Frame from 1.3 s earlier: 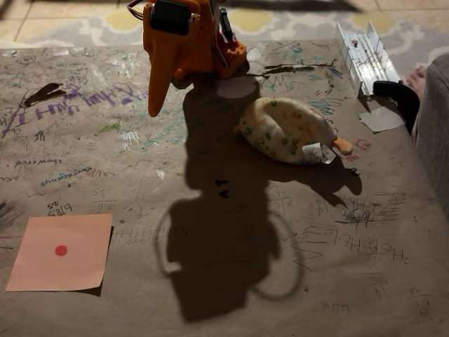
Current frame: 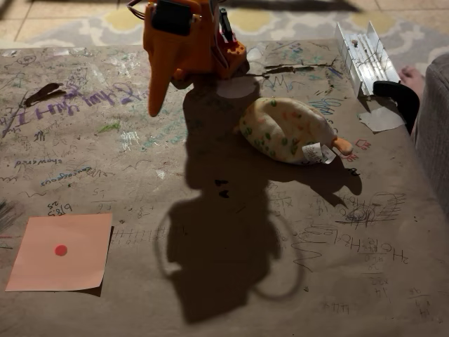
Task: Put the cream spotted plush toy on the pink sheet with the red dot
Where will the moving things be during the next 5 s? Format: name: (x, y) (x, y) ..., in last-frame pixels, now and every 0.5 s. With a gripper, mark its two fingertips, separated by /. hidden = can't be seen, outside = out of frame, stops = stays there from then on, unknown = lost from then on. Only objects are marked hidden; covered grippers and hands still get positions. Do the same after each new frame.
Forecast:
cream spotted plush toy: (290, 131) (290, 131) (290, 131) (255, 97) (217, 60) (169, 12) hidden hidden hidden (11, 86) (20, 250)
orange robot gripper: (152, 116)/(155, 114) (211, 119)/(250, 117) (234, 108)/(286, 102) outside outside outside outside outside outside outside (77, 12)/(91, 10)

